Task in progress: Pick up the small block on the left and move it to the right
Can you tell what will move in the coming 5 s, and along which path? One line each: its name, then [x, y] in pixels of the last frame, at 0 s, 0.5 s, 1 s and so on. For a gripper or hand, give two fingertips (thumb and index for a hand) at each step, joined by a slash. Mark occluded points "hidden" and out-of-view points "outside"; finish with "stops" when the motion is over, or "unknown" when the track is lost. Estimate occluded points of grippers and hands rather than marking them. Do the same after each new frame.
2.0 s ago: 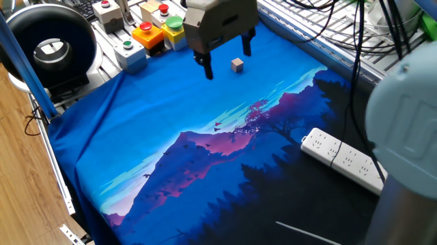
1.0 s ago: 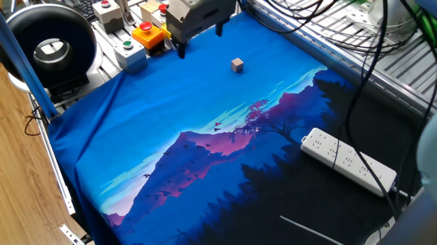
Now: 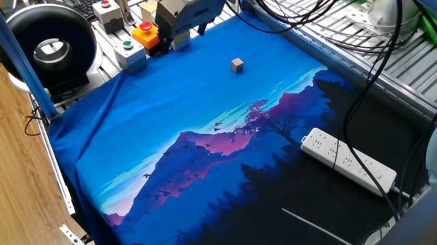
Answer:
gripper: [170, 49]/[195, 37] [185, 47]/[195, 42] [196, 44]/[198, 43] [191, 49]/[198, 46] [172, 61]/[204, 46] [180, 57]/[206, 42] [197, 48]/[199, 46] [189, 53]/[204, 44] [174, 60]/[208, 42] [189, 52]/[203, 44] [198, 47]/[200, 46]

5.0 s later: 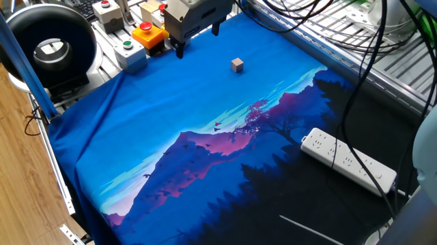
human hand: outside outside outside outside outside outside outside [175, 12]/[165, 18] [181, 15]/[167, 23] [185, 15]/[177, 21] outside
gripper: [198, 47]/[201, 46] [176, 60]/[209, 42] [182, 57]/[209, 41] [200, 44]/[202, 43] [199, 37]/[200, 35] [185, 38]/[186, 36] [180, 37]/[180, 35] [179, 32]/[179, 29] [184, 30]/[184, 27] [188, 34]/[189, 32] [183, 48]/[185, 46]

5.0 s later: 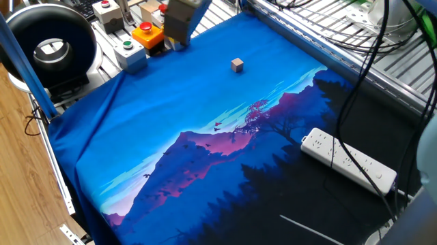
gripper: [184, 47]/[185, 45] [189, 48]/[191, 46] [192, 47]/[193, 45] [187, 45]/[189, 43] [184, 50]/[186, 49] [188, 51]/[190, 50] [187, 47]/[189, 46] [192, 51]/[195, 50] [196, 48]/[198, 47] [202, 32]/[204, 31] [212, 18]/[214, 17]

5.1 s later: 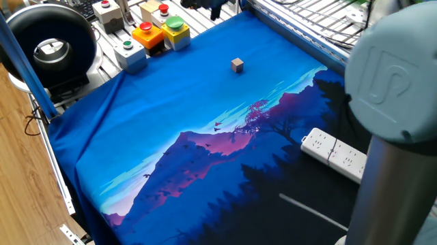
gripper: [214, 21]/[216, 20] [218, 25]/[220, 23] [224, 32]/[226, 31] [229, 37]/[231, 36] [223, 35]/[224, 34] [226, 34]/[228, 32] [225, 39]/[229, 35] [229, 38]/[234, 32] [225, 38]/[235, 31] [222, 43]/[232, 37] [220, 46]/[229, 39]

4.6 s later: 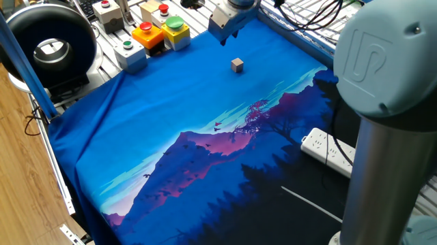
gripper: [221, 43]/[232, 37] [220, 46]/[229, 40] [218, 47]/[228, 40] [220, 47]/[225, 43] [216, 49]/[225, 43] [213, 49]/[223, 42] [212, 49]/[221, 43] [211, 44]/[215, 41] [207, 40]/[211, 37] stops

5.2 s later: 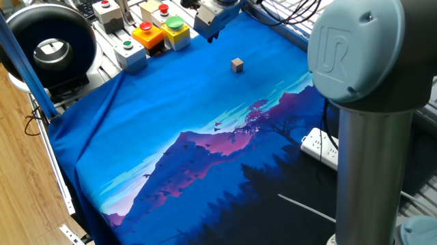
gripper: [209, 40]/[214, 37] [210, 41]/[215, 38] [208, 45]/[210, 45] [209, 48]/[211, 47] [217, 46]/[219, 45] [224, 49]/[226, 49] [232, 50]/[233, 49] [232, 49]/[236, 46] [232, 50]/[236, 47] stops

